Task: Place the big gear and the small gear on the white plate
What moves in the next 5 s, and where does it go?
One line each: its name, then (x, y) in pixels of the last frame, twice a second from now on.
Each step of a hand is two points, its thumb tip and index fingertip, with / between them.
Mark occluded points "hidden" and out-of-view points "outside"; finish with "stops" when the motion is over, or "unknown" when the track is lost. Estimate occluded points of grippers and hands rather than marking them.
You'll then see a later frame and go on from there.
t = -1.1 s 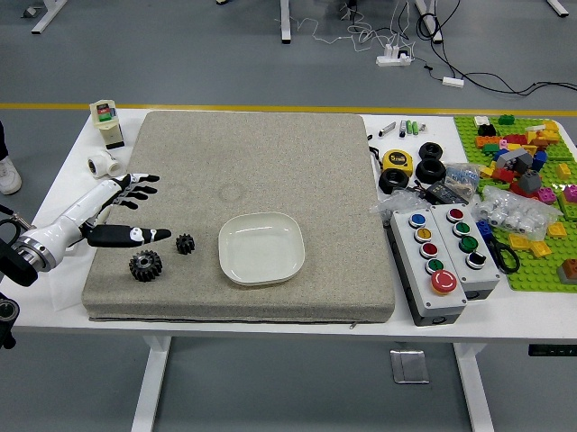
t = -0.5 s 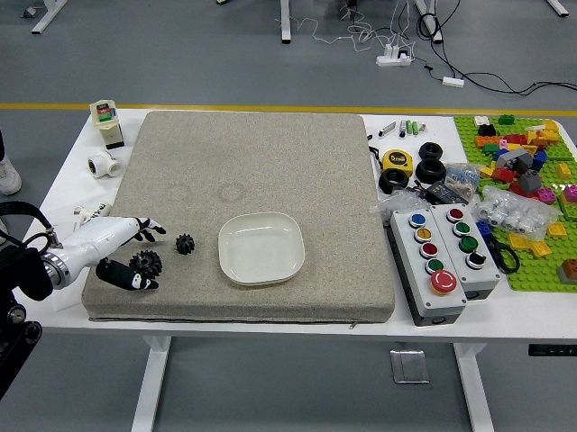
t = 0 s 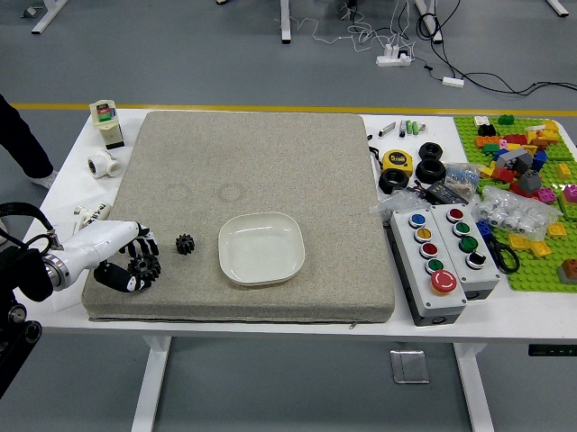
big black gear: (144, 267) (142, 264) (170, 245) (221, 235) (261, 242) (269, 246) (261, 245) stops
white and black robot hand: (149, 283)/(157, 253) (148, 279)/(156, 250) (174, 261)/(182, 231) (225, 252)/(235, 222) (258, 255)/(269, 215) (248, 247)/(259, 189) (213, 244)/(225, 193) (188, 253)/(201, 224) (187, 255)/(197, 236) (186, 253)/(197, 235) (188, 242)/(200, 225)

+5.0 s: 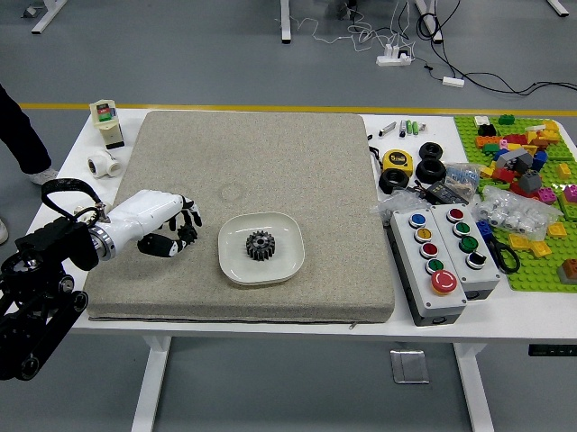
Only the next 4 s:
small black gear: (188, 234) (224, 235) (245, 253) (250, 263) stops
white and black robot hand: (188, 242)/(200, 225) (224, 245)/(237, 228) (244, 258)/(263, 229) (245, 249)/(260, 195) (203, 209)/(198, 156) (120, 159)/(106, 130) (11, 123)/(44, 127) (4, 128)/(39, 131) (10, 129)/(46, 133)

